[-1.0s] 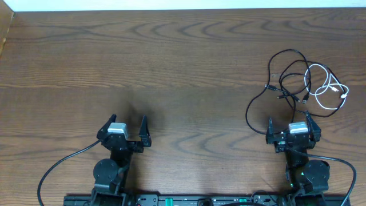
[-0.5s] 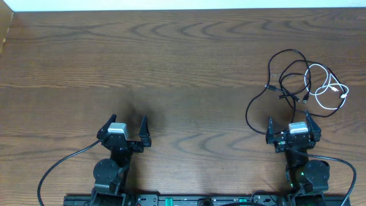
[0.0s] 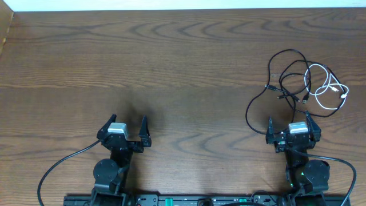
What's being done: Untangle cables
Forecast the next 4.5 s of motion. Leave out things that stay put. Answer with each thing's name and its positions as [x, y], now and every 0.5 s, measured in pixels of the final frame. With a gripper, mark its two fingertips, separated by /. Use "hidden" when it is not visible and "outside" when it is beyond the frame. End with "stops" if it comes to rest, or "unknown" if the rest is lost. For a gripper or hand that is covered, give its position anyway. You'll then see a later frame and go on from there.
robot's right gripper: [269, 117]/[303, 112] [269, 117]/[303, 112] [268, 118]/[302, 113] [265, 121]/[297, 115] [262, 127]/[292, 120] [264, 124]/[294, 118] [269, 117]/[303, 112] stops

